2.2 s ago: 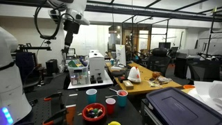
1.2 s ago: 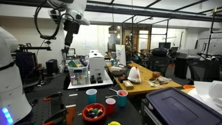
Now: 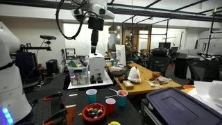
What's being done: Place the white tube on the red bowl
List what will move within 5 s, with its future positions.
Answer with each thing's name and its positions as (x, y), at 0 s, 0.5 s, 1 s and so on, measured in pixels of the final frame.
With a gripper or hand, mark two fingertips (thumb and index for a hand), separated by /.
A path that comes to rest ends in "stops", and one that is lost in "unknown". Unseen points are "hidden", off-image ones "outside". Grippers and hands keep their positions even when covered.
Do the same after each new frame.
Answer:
human hand on the right: outside outside outside outside outside outside outside outside outside (29, 77)/(30, 78) (35, 76)/(36, 77)
gripper: (93, 54)/(93, 51) (113, 54)/(113, 50) (131, 68)/(131, 62) (136, 93)/(140, 83) (131, 119)/(141, 105) outside outside outside outside outside outside

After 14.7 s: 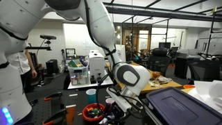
white tube: (105, 121) (105, 121) hidden hidden hidden hidden (98, 105) (97, 101) (98, 104) (99, 108) (98, 111)
gripper: outside outside outside outside outside outside (101, 113)/(101, 113) (98, 106)/(98, 106) (100, 106)/(100, 106) (102, 117)/(102, 117) (99, 119)/(99, 119)

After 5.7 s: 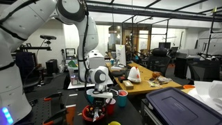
gripper: (96, 119)/(96, 119) (96, 117)/(96, 117) (97, 117)/(94, 117) (100, 116)/(90, 116) (101, 115)/(89, 115) (100, 116)/(87, 116) (101, 111)/(89, 111) (103, 104)/(92, 101) (106, 94)/(97, 91) (106, 79)/(98, 77) (107, 69)/(100, 67)

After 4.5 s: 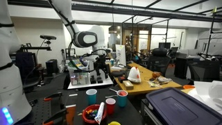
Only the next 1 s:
gripper: (106, 78)/(99, 76) (107, 68)/(100, 67) (104, 65)/(98, 64)

